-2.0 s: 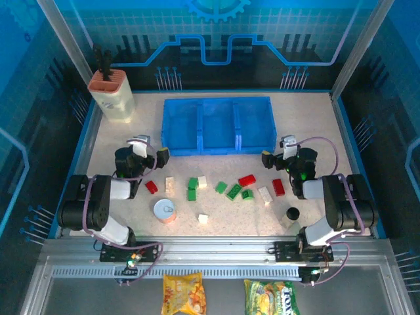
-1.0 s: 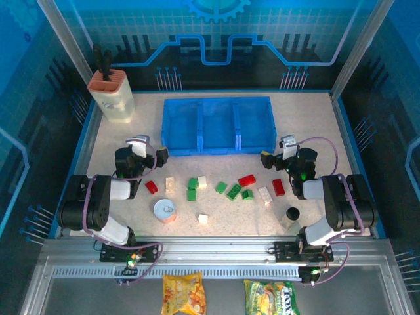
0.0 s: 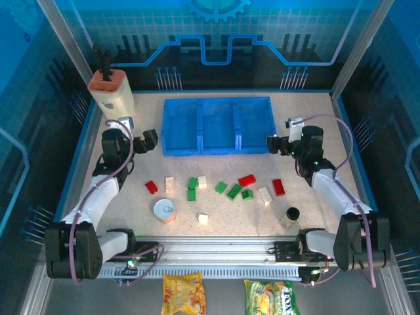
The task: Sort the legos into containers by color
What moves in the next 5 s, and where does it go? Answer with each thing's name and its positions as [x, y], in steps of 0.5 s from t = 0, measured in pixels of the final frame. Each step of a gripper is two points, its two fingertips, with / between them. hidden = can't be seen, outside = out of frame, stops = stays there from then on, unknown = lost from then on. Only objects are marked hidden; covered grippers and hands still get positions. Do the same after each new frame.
long red lego brick: [278, 187] [278, 187] [278, 187] [278, 187] [278, 187] [278, 185] [278, 183] [268, 150] [255, 131] [253, 134] [252, 135]
robot's left gripper: [131, 135]/[152, 131] [136, 138]/[157, 136] [137, 143]/[159, 142] stops
robot's right gripper: [271, 138]/[292, 134] [271, 157]/[284, 157] [272, 178]/[283, 177] [273, 182]/[283, 182] [272, 184]/[282, 183] [273, 185]/[281, 184] [273, 181]/[281, 179] [264, 147]/[271, 147] [252, 129]/[258, 129] [248, 132]/[255, 132] [247, 134]/[255, 134]

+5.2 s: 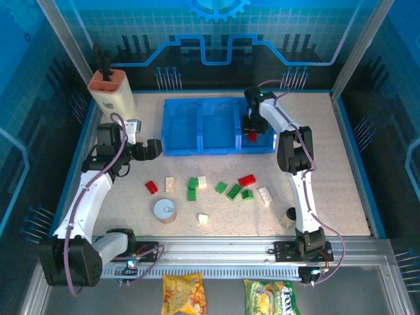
long white lego brick: [170, 185] [170, 185] [170, 185] [170, 185] [170, 185] [170, 185] [170, 185] [170, 181] [172, 165] [177, 138] [180, 131]
robot's left gripper: [138, 144]/[159, 144] [137, 144]/[159, 144] [138, 150]/[158, 146] [155, 164]/[172, 162] [161, 177]/[175, 176] [163, 184]/[175, 183] [166, 186]/[175, 186] [167, 185]/[174, 185] [169, 165]/[176, 165] [174, 139]/[180, 138] [177, 131]/[184, 131]
robot's right gripper: [247, 134]/[256, 134] [248, 125]/[258, 125] [252, 140]/[263, 140] [259, 157]/[270, 157] [262, 164]/[273, 163] [263, 163]/[275, 163] [264, 164]/[275, 164] stops

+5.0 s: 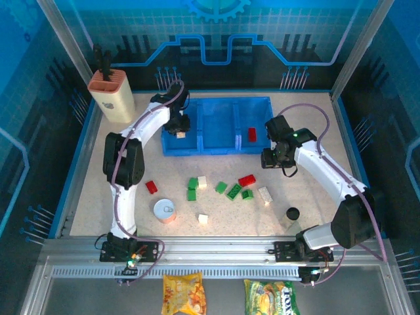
robot's left gripper: [178, 131]/[184, 131] [179, 135]/[185, 135] [180, 134]/[186, 134] [179, 135]/[187, 135] [177, 134]/[187, 134] [169, 129]/[180, 129] [149, 143]/[161, 143] [150, 150]/[161, 149] stops
robot's right gripper: [267, 164]/[278, 163] [267, 164]/[279, 164] [267, 165]/[279, 164] [267, 165]/[279, 164] [265, 165]/[277, 165] [257, 167]/[269, 166] [247, 175]/[261, 173] [239, 178]/[255, 174] stops

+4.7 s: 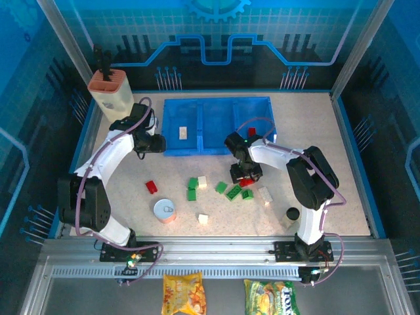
long red lego brick: [247, 180] [248, 181] [251, 163] [255, 142] [254, 125] [251, 123] stops
robot's left gripper: [150, 148]/[161, 148] [150, 148]/[161, 148] [150, 148]/[161, 148] [150, 148]/[161, 148] [150, 149]/[161, 148] [150, 149]/[161, 148] [150, 149]/[161, 148] [151, 149]/[162, 148] [151, 149]/[162, 148] [159, 154]/[170, 155] [181, 168]/[192, 170]
robot's right gripper: [239, 181]/[253, 177] [241, 180]/[254, 177] [244, 162]/[258, 159] [249, 140]/[263, 139] [249, 123]/[262, 124] [245, 120]/[257, 120] [243, 122]/[257, 122] [244, 121]/[258, 121] [246, 116]/[261, 116] [249, 124]/[266, 124] [257, 138]/[274, 138]

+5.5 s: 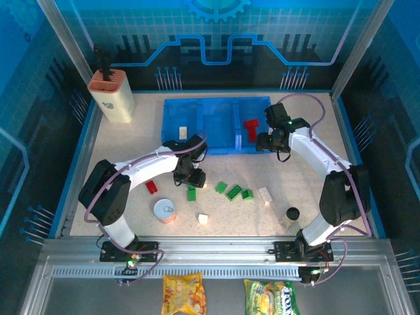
small green lego brick: [193, 183] [192, 183] [192, 184] [192, 184] hidden hidden hidden [220, 142] stops
robot's left gripper: [187, 181]/[199, 185] [187, 183]/[197, 186] [187, 183]/[196, 186] [188, 181]/[196, 184] [200, 156]/[207, 158] [213, 138]/[220, 139] [215, 139]/[222, 139] [215, 144]/[223, 144] [215, 142]/[224, 142] [213, 135]/[222, 135] [199, 147]/[209, 147]
robot's right gripper: [261, 147]/[278, 147] [261, 146]/[277, 147] [261, 146]/[278, 146] [262, 144]/[278, 145] [265, 143]/[282, 144] [270, 142]/[287, 144] [272, 143]/[289, 144] [273, 146]/[290, 147] [274, 144]/[292, 146] [272, 147]/[290, 149] [266, 154]/[283, 154]

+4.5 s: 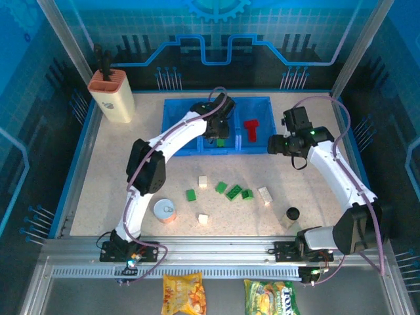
robot's left gripper: [213, 135]/[222, 135] [199, 147]/[209, 147] [185, 171]/[196, 170] [182, 191]/[196, 190] [185, 198]/[195, 197] [186, 198]/[194, 197] [187, 196]/[195, 195] [197, 179]/[205, 179] [207, 154]/[214, 154] [209, 133]/[216, 133] [208, 129]/[215, 129]
robot's right gripper: [273, 147]/[290, 149] [266, 153]/[283, 154] [265, 156]/[282, 156] [265, 157]/[282, 157] [264, 156]/[281, 156] [263, 157]/[281, 157] [263, 157]/[281, 157] [264, 157]/[282, 156] stops

